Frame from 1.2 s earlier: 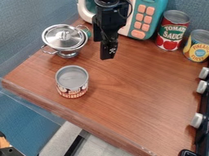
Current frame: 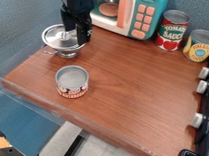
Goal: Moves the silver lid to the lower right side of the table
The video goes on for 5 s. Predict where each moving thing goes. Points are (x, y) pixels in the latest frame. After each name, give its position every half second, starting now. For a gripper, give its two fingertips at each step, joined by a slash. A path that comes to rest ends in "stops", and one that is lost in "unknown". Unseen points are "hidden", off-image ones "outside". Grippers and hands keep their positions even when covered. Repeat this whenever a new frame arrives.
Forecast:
silver lid: (63, 37) (63, 37) (63, 37) (64, 37) (64, 38) (67, 38) (89, 28) (128, 52) (150, 100) (156, 122) (155, 123)
black robot gripper: (82, 44)/(69, 31) (73, 41)/(58, 29) (68, 40)/(53, 29) (68, 40)/(57, 31) (67, 38)/(62, 34) (68, 38)/(65, 35) (91, 29)/(87, 25) (130, 52)/(126, 47) (152, 102)/(148, 96) (158, 125)/(155, 119) (166, 131)/(150, 117)

